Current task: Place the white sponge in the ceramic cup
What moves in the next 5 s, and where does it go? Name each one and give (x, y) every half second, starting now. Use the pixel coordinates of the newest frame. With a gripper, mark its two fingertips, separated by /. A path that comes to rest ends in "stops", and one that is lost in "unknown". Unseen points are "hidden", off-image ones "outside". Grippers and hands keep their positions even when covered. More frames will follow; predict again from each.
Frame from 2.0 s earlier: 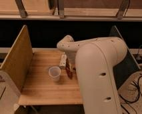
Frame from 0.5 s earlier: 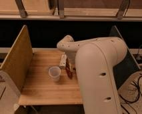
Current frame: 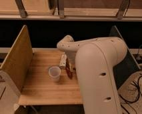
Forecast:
robot's right gripper: (74, 72)/(86, 65) (71, 66)/(83, 59) (62, 65)/(74, 58) (60, 66)/(72, 60) (56, 60)/(67, 52) (50, 64)/(61, 57) (51, 70)/(63, 64) (51, 70)/(63, 64) (45, 75)/(56, 67) (45, 76)/(56, 68) (48, 75)/(59, 68)

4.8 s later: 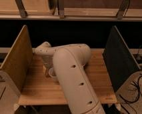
blue-gray sponge: (53, 69) (54, 69) (54, 69) (55, 63) (54, 58) (55, 60) (55, 64) (53, 67) (51, 69) (53, 71) (54, 72)
robot's right gripper: (47, 75)/(58, 68) (50, 75)/(60, 69) (54, 73)/(57, 70) (56, 65)/(56, 65) (55, 57)/(55, 57) (55, 60)/(56, 60) (56, 64)/(57, 63) (53, 67)/(54, 66) (52, 69)/(52, 68) (53, 72)/(54, 71) (53, 72)/(54, 71)

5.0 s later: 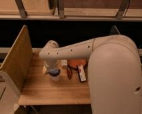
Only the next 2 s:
robot's right gripper: (53, 72)/(54, 71) (52, 73)/(53, 72) (50, 74)/(56, 72) (46, 76)/(60, 70) (46, 76)/(60, 70)

